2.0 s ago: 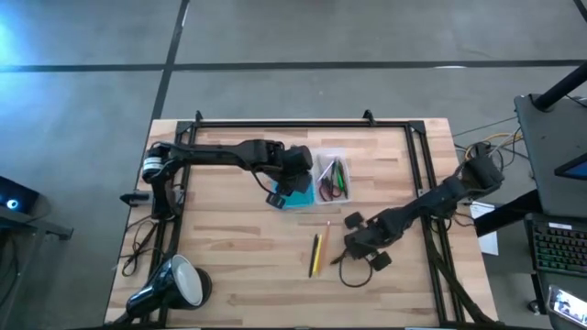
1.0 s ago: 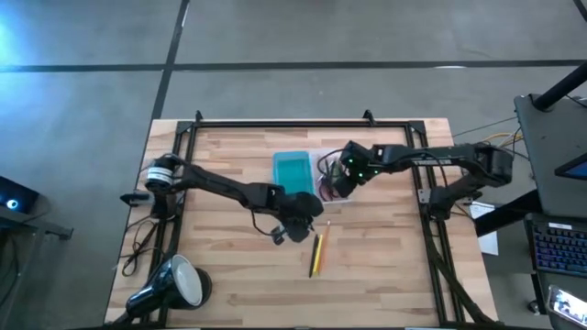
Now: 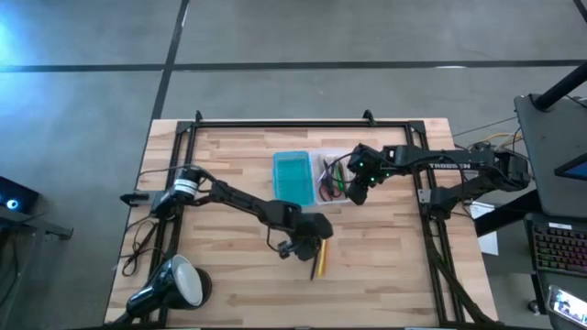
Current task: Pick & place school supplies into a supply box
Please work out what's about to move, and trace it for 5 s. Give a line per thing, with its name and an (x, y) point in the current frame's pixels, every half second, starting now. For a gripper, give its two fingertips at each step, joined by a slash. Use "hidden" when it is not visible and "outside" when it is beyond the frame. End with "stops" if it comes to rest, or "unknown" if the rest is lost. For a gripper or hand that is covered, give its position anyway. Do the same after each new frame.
black pen: (316, 258) (317, 257) (319, 257) (314, 255) (314, 241) (322, 209) (330, 177) stops
orange pencil: (326, 249) (327, 249) (328, 249) (334, 250) (339, 251) (342, 252) stops
robot's left gripper: (320, 251)/(315, 254) (322, 252)/(316, 254) (328, 252)/(323, 254) (325, 256)/(319, 258) (309, 252)/(306, 254) (312, 239)/(312, 240) (331, 181)/(331, 181) (335, 174)/(333, 176) (323, 171)/(320, 176) (312, 205)/(308, 211) (291, 201)/(289, 208)
robot's right gripper: (350, 189)/(354, 183) (351, 194)/(354, 187) (351, 197)/(355, 191) (352, 198)/(356, 191) (352, 198)/(356, 191) (352, 194)/(355, 188) (365, 183)/(369, 178) (365, 191)/(369, 186) (370, 213)/(373, 208) (361, 228)/(362, 226) (348, 229)/(348, 229)

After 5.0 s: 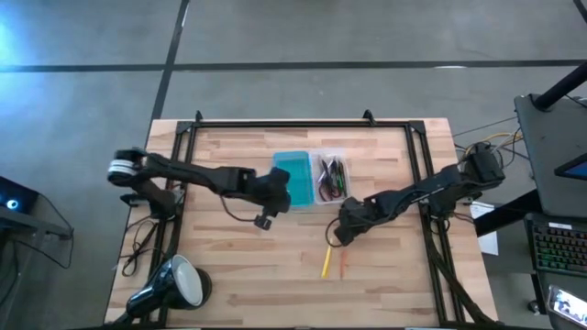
orange pencil: (345, 252) (337, 253) (328, 255) stops
robot's left gripper: (291, 201)/(289, 208) (282, 198)/(280, 204) (284, 201)/(282, 207) (299, 209)/(296, 215) (304, 210)/(301, 216) (306, 207)/(303, 214) (316, 217)/(312, 223) (317, 230)/(313, 233) stops
robot's right gripper: (348, 229)/(348, 229) (319, 232)/(319, 232) (336, 251)/(336, 251) (341, 286)/(341, 286) (337, 288)/(337, 288) (356, 265)/(356, 265) (343, 278)/(343, 278) (344, 284)/(344, 284) (347, 280)/(347, 280) (354, 279)/(354, 279) (351, 277)/(351, 277)

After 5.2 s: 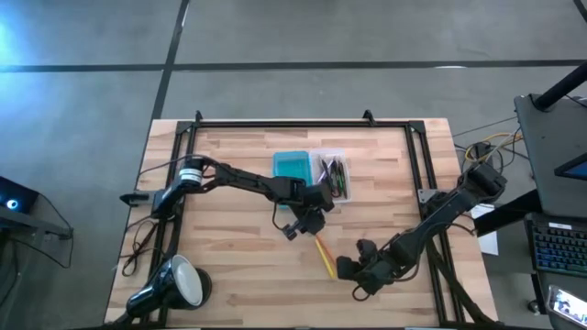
orange pencil: (327, 252) (327, 252) (327, 252) (327, 252) (327, 252) (327, 252) (328, 252) (330, 252) (330, 252) (330, 251) (321, 209)
robot's left gripper: (321, 230)/(317, 234) (321, 232)/(316, 235) (321, 232)/(316, 235) (321, 232)/(317, 235) (321, 232)/(317, 235) (321, 231)/(317, 235) (321, 231)/(317, 234) (321, 231)/(317, 234) (324, 230)/(320, 234) (321, 232)/(320, 232) (324, 218)/(323, 218)
robot's right gripper: (349, 278)/(349, 278) (347, 279)/(347, 279) (343, 276)/(343, 276) (342, 276)/(342, 276) (347, 273)/(347, 273) (345, 273)/(345, 273) (344, 273)/(344, 273) (344, 273)/(344, 273) (344, 273)/(344, 273) (344, 273)/(344, 273) (368, 257)/(368, 257)

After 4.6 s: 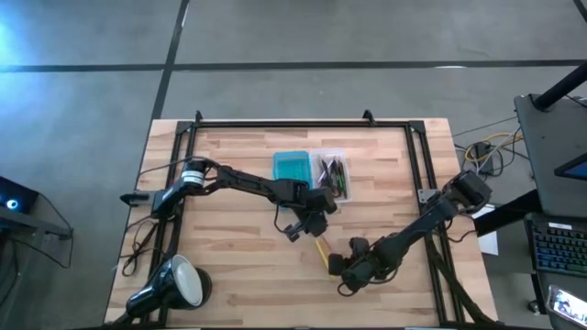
yellow pencil: (325, 259) (325, 259) (325, 259) (325, 259) (325, 259) (325, 259) (325, 259) (325, 259) (325, 259) (325, 259) (331, 228)
orange pencil: (330, 251) (318, 199) (320, 185) (321, 176) (324, 178) (329, 180) (335, 180) (341, 180) stops
robot's left gripper: (322, 231)/(321, 231) (323, 212)/(322, 213) (328, 188)/(328, 188) (320, 182)/(321, 182) (325, 185)/(326, 185) (326, 188)/(327, 188) (326, 193)/(329, 194) (309, 219)/(309, 223) (290, 210)/(289, 215) (280, 205)/(279, 210) (278, 203)/(278, 207)
robot's right gripper: (345, 273)/(345, 273) (378, 250)/(378, 250) (395, 233)/(395, 233) (406, 220)/(406, 220) (409, 217)/(409, 217) (409, 217)/(409, 217) (405, 220)/(405, 220) (360, 243)/(363, 242) (329, 266)/(339, 260) (325, 264)/(333, 259) (342, 243)/(343, 242)

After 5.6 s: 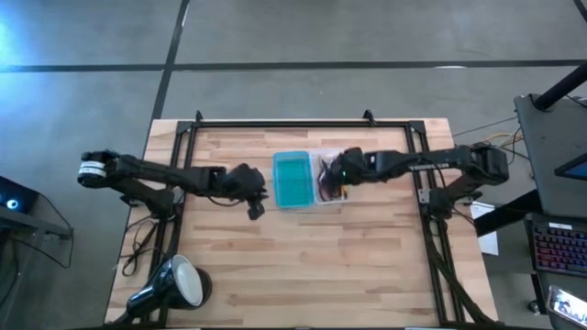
supply box with teal lid: (313, 178) (313, 178) (313, 178) (316, 177) (323, 175) (329, 172) stops
orange pencil: (342, 180) (342, 180) (342, 180) (346, 179) (351, 178) (355, 177) (350, 177) (342, 177) hidden hidden hidden
dark gray pen: (327, 178) (327, 178) (327, 178) (331, 177) (338, 176) (344, 175) (338, 174) (329, 173) hidden hidden hidden
robot's left gripper: (270, 193)/(271, 197) (263, 182)/(265, 184) (268, 185)/(269, 186) (282, 185)/(282, 185) (288, 177)/(288, 177) (296, 167)/(296, 167) (299, 164)/(299, 164) (304, 160)/(304, 160) (310, 160)/(310, 160) (313, 157)/(313, 157) (329, 160)/(329, 160)
robot's right gripper: (342, 179)/(342, 178) (333, 177)/(339, 175) (354, 175)/(359, 174) (359, 178)/(359, 178) (358, 174)/(358, 174) (371, 178)/(371, 178) (360, 183)/(360, 183) (347, 183)/(347, 183) (356, 173)/(357, 173) (369, 167)/(369, 167) (357, 174)/(358, 174)

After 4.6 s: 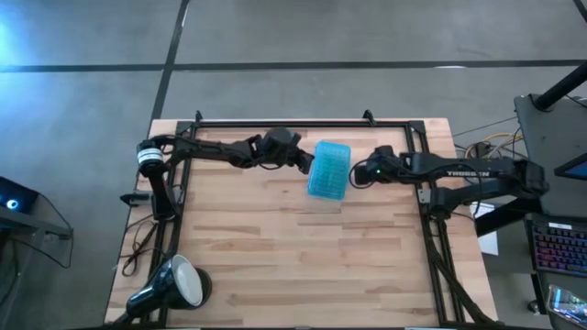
supply box with teal lid: (328, 171) (328, 171) (322, 171) (313, 180) (303, 192) stops
robot's left gripper: (314, 156)/(314, 156) (330, 163)/(330, 163) (322, 169)/(322, 169) (310, 170)/(310, 170) (306, 175)/(306, 175) (283, 150)/(283, 150) (260, 153)/(260, 153) (249, 159)/(249, 159) (243, 164)/(243, 164) (242, 174)/(242, 174) (239, 188)/(239, 188)
robot's right gripper: (368, 171)/(368, 171) (354, 176)/(354, 176) (341, 174)/(341, 174) (354, 168)/(354, 168) (355, 161)/(355, 161) (372, 163)/(372, 163) (373, 181)/(373, 180) (373, 185)/(373, 184) stops

